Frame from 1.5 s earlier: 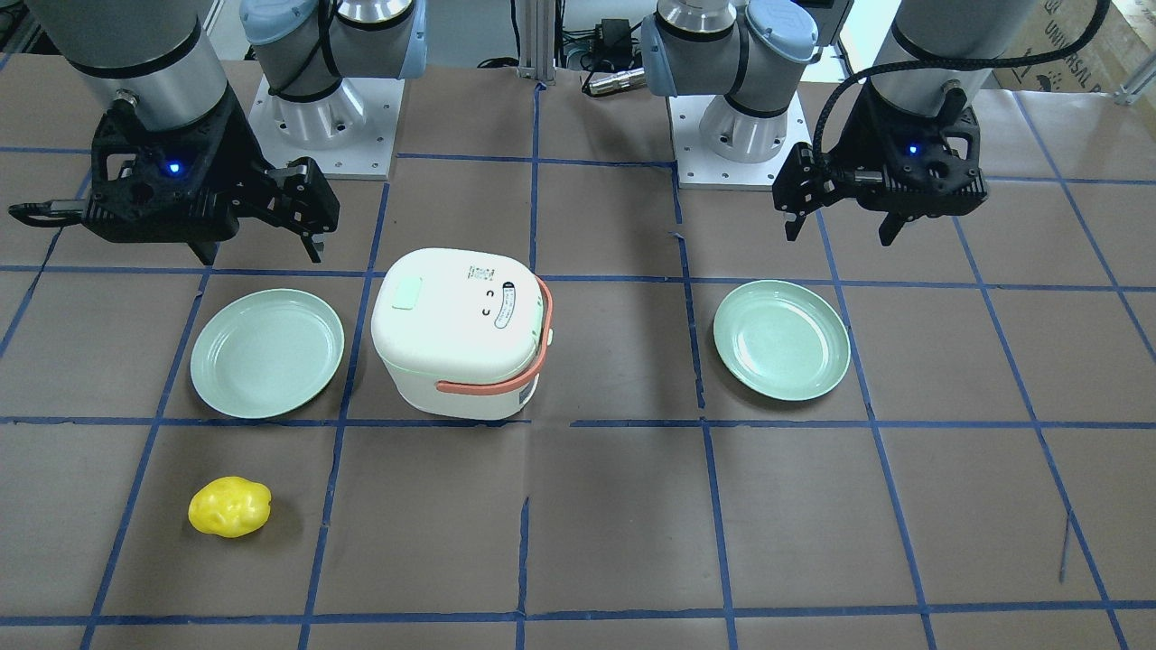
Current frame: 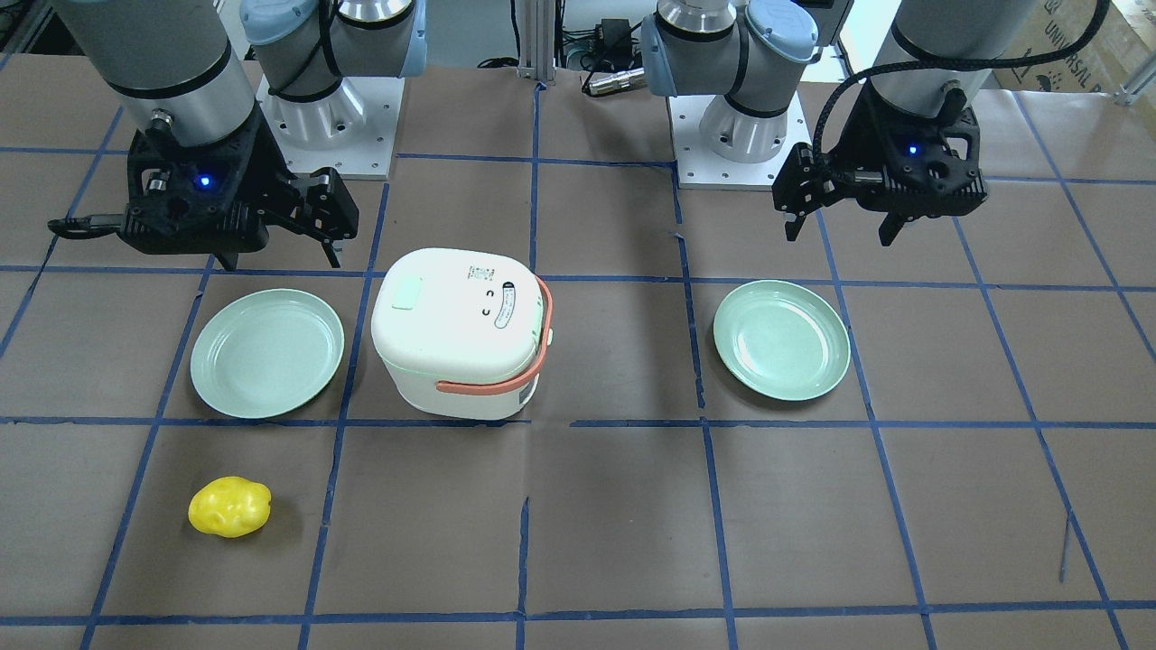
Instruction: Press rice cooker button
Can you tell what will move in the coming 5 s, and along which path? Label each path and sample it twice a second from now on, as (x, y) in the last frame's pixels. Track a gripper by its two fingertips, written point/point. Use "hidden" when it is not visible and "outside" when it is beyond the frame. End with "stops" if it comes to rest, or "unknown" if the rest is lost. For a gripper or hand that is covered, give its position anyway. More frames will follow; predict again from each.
robot's right gripper: (334, 261)/(238, 264) (373, 272)/(286, 274) (398, 277)/(377, 277) (396, 282)/(396, 282) (401, 298)/(401, 298) (403, 302)/(402, 302) (403, 300)/(403, 300) (404, 302)/(403, 302) (404, 304)/(403, 303) (390, 286)/(358, 284) (334, 272)/(233, 267)

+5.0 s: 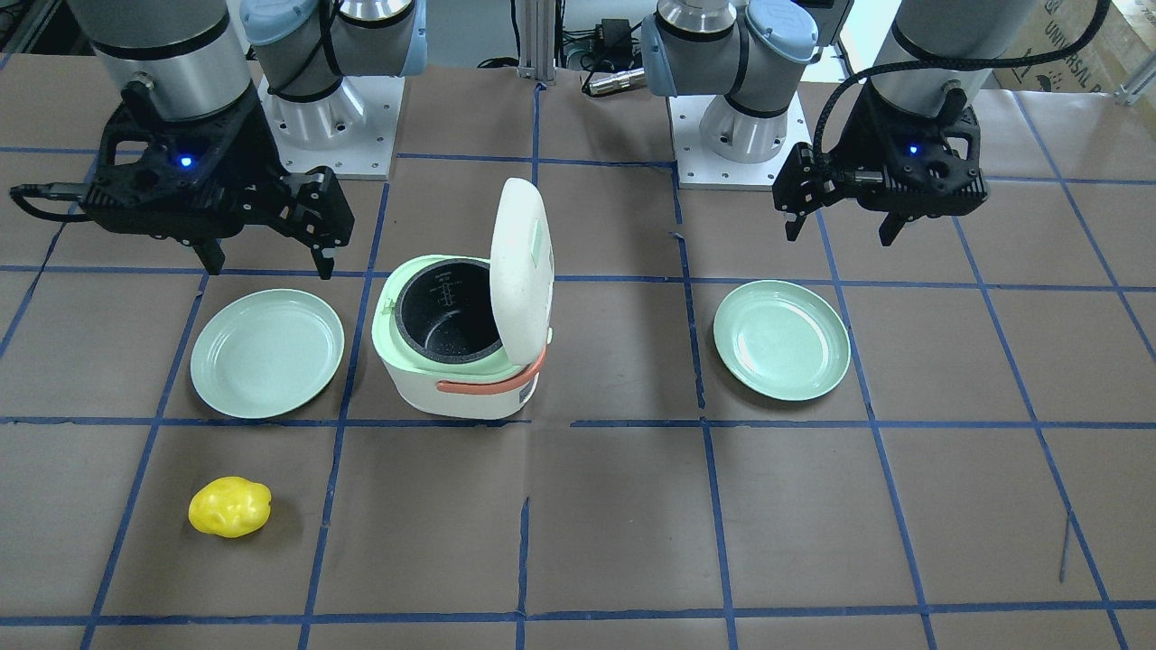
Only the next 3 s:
robot's right gripper: (326, 273)/(225, 268) (297, 272)/(195, 272) (314, 260)/(213, 261) (320, 256)/(220, 258) (326, 254)/(227, 255) stops

